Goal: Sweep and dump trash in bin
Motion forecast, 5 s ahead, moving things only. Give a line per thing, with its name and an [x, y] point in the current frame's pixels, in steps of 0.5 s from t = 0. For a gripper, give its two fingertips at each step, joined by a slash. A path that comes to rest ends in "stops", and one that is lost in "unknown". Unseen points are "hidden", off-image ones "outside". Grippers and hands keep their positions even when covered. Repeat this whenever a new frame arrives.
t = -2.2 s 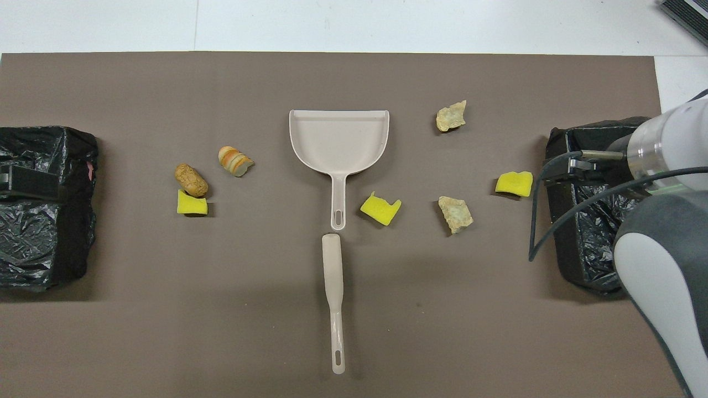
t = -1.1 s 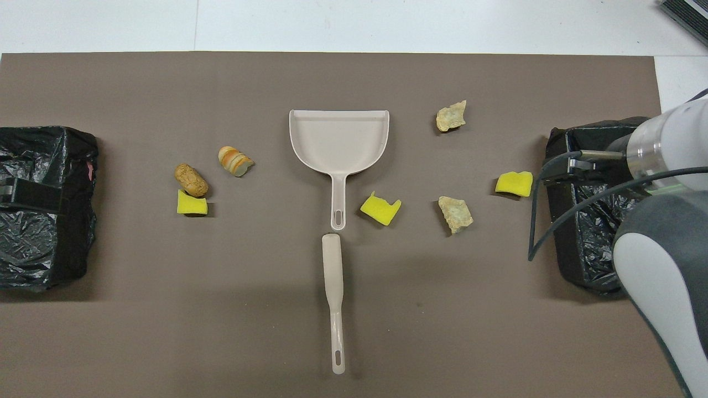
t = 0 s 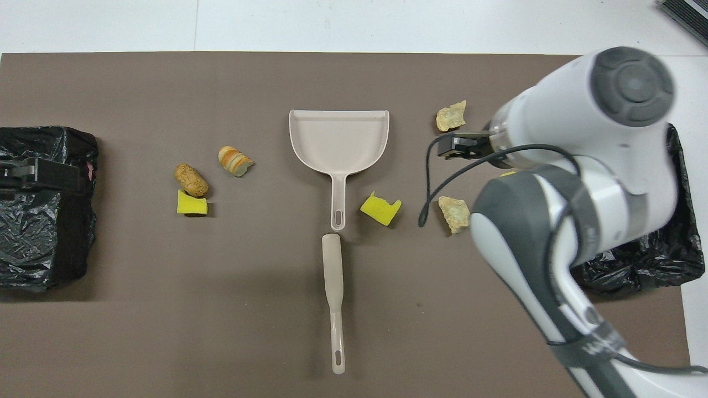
beige dustpan: [338, 149] [338, 149] [338, 149] [338, 149] [338, 149] [336, 146] [330, 137] [330, 129] [342, 134] [351, 144] [354, 156]
robot's left gripper: [78, 186]/[11, 191] [109, 217]/[46, 217] [159, 262]/[101, 255] [167, 283]/[110, 276] [172, 286]/[116, 279] [172, 287]/[117, 279] [186, 289]/[132, 280] [252, 299]/[201, 290] [332, 311]/[287, 310] [361, 327]/[319, 328] [346, 330]/[335, 331]
robot's right gripper: [486, 157]/[437, 154] [390, 164]/[346, 165] [357, 172]/[322, 173] [348, 177]/[314, 179] [348, 182]/[316, 184] [342, 187]/[328, 187] [352, 171]/[339, 176] [375, 150]/[365, 161] [391, 141]/[386, 154] [396, 143]/[395, 157] [395, 149]/[397, 163]

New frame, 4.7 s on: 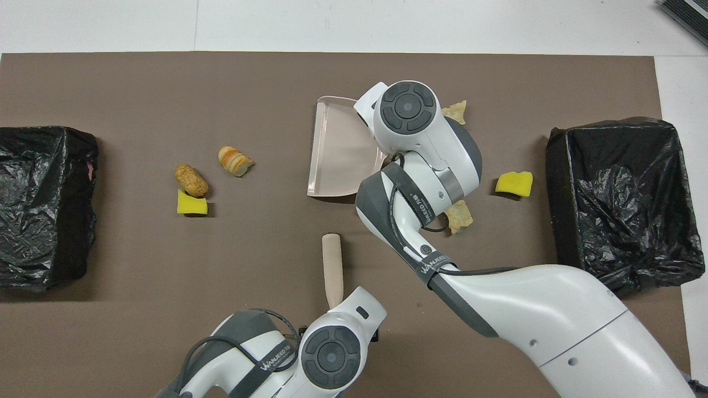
beige dustpan: [354, 148] [354, 162] [352, 165] [349, 166] [348, 166] [348, 166] [347, 166] stops
beige hand brush: [334, 300] [337, 301] [275, 292] [194, 251] [137, 212] [161, 211] [205, 215] [244, 217] [281, 213] [243, 185] [210, 171]
striped toy croissant: [234, 161] [234, 161] [234, 161] [234, 161] [234, 161] [234, 161] [240, 159] [254, 151] [260, 147] stops
brown oblong nugget: [191, 179] [191, 179] [191, 179] [191, 179] [191, 179] [191, 179] [225, 178] [262, 179] [296, 174] [298, 171] [292, 171]
yellow sponge piece: [191, 203] [191, 203] [191, 203] [191, 203] [192, 203] [193, 203] [230, 203] [270, 203] [325, 173] [350, 157] [350, 156]
robot's left gripper: [356, 328]/[324, 330] [341, 334]/[330, 335] [281, 326]/[268, 326] [173, 269]/[160, 271] [130, 228]/[117, 230] [167, 239]/[155, 241] [224, 241]/[213, 244] [300, 252]/[290, 256] [325, 245]/[314, 249] [249, 220]/[238, 221] [212, 202]/[201, 202]

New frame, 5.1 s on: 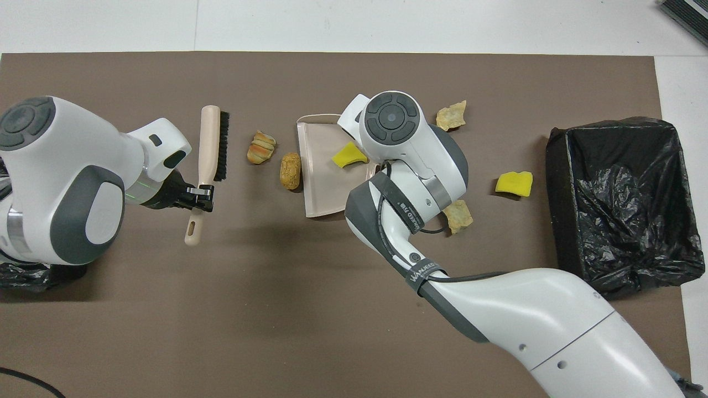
beige dustpan: [343, 161] [340, 160] [340, 160] [340, 160] [347, 154] [388, 129] [523, 120] [616, 146] [661, 180] [665, 182] [673, 179]
beige hand brush: [207, 169] [241, 183] [275, 206] [292, 217] [272, 211] [273, 251] [304, 295] stops
striped toy croissant: [261, 147] [265, 150] [296, 168] [315, 176] [322, 170] [361, 146] [488, 138] [580, 164] [621, 197] [608, 199] [594, 193]
brown oblong nugget: [291, 171] [289, 171] [311, 192] [326, 201] [331, 194] [372, 170] [502, 167] [595, 194] [634, 225] [613, 228] [608, 226]
yellow sponge piece: [350, 156] [346, 156] [346, 156] [347, 155] [354, 148] [396, 123] [526, 114] [617, 139] [658, 170] [645, 172] [650, 174]
robot's left gripper: [216, 203]/[205, 202] [245, 216]/[235, 215] [289, 245]/[278, 244] [292, 242]/[281, 243] [275, 246]/[263, 247] [294, 299]/[281, 301] [314, 326]/[302, 328] [314, 330]/[302, 331] [313, 329]/[302, 330] [318, 328]/[297, 331] [298, 278]/[257, 292]
robot's right gripper: [382, 149]/[384, 163] [382, 150]/[383, 163] [382, 150]/[384, 164] [383, 150]/[384, 164] [388, 143]/[389, 156] [456, 114]/[456, 129] [586, 106]/[586, 123] outside outside outside outside

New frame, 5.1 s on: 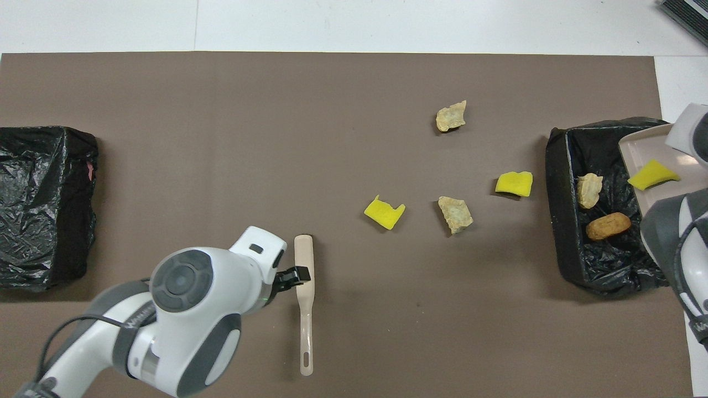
beige dustpan: [676, 178] [686, 179] [683, 174] [667, 171] [503, 134] [413, 95] [374, 92] [352, 106] [322, 121] [302, 141] [299, 145]
yellow sponge piece: [653, 175] [630, 188] [639, 185] hidden hidden [643, 185] stops
robot's left gripper: [275, 257]/[233, 272] [178, 223]/[132, 226] [115, 216]/[59, 210] [98, 206]/[38, 200] stops
robot's right gripper: outside outside outside [694, 132]/[694, 151] [571, 139]/[563, 156] [459, 133]/[445, 144] [394, 136]/[379, 140] [360, 152]/[344, 152] [319, 178]/[305, 179] [310, 181]/[294, 182] [316, 172]/[285, 172]

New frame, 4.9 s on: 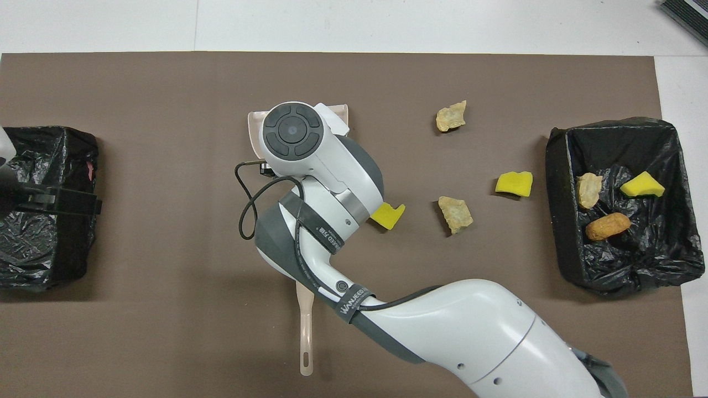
beige hand brush: [305, 300] hidden hidden [305, 300] [305, 300] [326, 285] [422, 258] [512, 221] [524, 216] [478, 226] [451, 220]
yellow sponge piece: [514, 184] [514, 184] [514, 184] [514, 184] [514, 184] [514, 184] [514, 184] [514, 184] [500, 184] [453, 187] [424, 186]
pale crumpled scrap: [455, 213] [455, 213] [455, 213] [455, 213] [455, 213] [455, 213] [455, 213] [455, 213] [449, 215] [432, 219] [420, 222]
robot's left gripper: [95, 205]/[35, 200] [97, 205]/[37, 200] [102, 202]/[43, 196] [160, 185]/[105, 178] [226, 170]/[176, 165] [234, 153]/[185, 155] [290, 162]/[244, 164] [320, 181]/[278, 181] [330, 209]/[291, 206] [309, 203]/[294, 202] [273, 191]/[258, 187]
robot's right gripper: [316, 171]/[286, 172] [315, 232]/[275, 233] [323, 338]/[286, 342] [328, 341]/[297, 344] [315, 340]/[304, 341] [353, 316]/[341, 315] [444, 292]/[431, 288] [527, 261]/[513, 258] [546, 253]/[533, 252] [484, 265]/[471, 264] [453, 262]/[441, 263]

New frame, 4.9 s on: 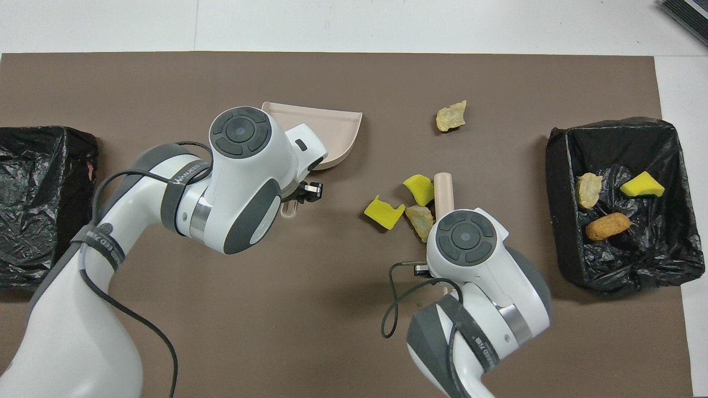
beige dustpan: [308, 143] [274, 138] [236, 155] [223, 190] [265, 209] [276, 214] stops
beige hand brush: [446, 232] [465, 191] [487, 146] [489, 127] [441, 165] [400, 193] [354, 213] [321, 224] [373, 230] [424, 244] [447, 254]
yellow sponge piece: [384, 212] [380, 213] [378, 213] [378, 213] [375, 216] [360, 225] hidden hidden [346, 250] stops
yellow sponge piece: [419, 189] [436, 178] [446, 171] [443, 174] [434, 184] hidden hidden hidden hidden [378, 235] [378, 235]
pale crumpled scrap: [451, 116] [451, 116] [451, 116] [442, 125] [405, 160] [372, 190] [331, 214] [300, 228] stops
pale crumpled scrap: [420, 222] [420, 222] [422, 220] [425, 218] [420, 219] hidden hidden [417, 238] hidden [414, 238] [415, 238]
robot's left gripper: [287, 194]/[272, 191] [221, 185]/[207, 177] [133, 201]/[127, 187] [154, 222]/[151, 207] [201, 233]/[198, 218] [210, 241]/[207, 226] [210, 241]/[206, 227] [210, 241]/[206, 227] [210, 241]/[206, 227] [207, 240]/[204, 226] [207, 247]/[204, 233]
robot's right gripper: [448, 272]/[436, 272] [483, 224]/[470, 226] [521, 163]/[509, 167] [501, 152]/[491, 157] [462, 196]/[452, 202] [417, 225]/[406, 229] [370, 254]/[359, 257] [335, 265]/[323, 267] [394, 268]/[381, 269] [451, 288]/[439, 288] [455, 293]/[442, 293]

